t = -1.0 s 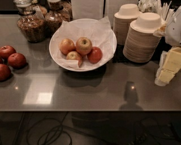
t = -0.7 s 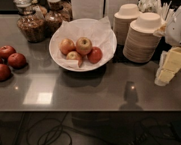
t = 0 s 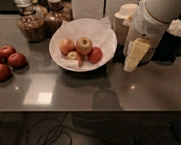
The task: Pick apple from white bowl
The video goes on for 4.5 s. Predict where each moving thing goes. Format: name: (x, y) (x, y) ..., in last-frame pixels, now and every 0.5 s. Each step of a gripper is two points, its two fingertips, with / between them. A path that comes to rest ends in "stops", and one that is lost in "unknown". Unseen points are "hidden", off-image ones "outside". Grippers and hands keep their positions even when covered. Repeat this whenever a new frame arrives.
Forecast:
robot gripper with yellow fingers: (128, 70)/(124, 24) (115, 66)/(110, 22) (112, 66)/(108, 23) (103, 64)/(101, 26) (93, 61)/(94, 29) (86, 58)/(89, 32) (85, 56)/(87, 36) (84, 54)/(86, 38) stops

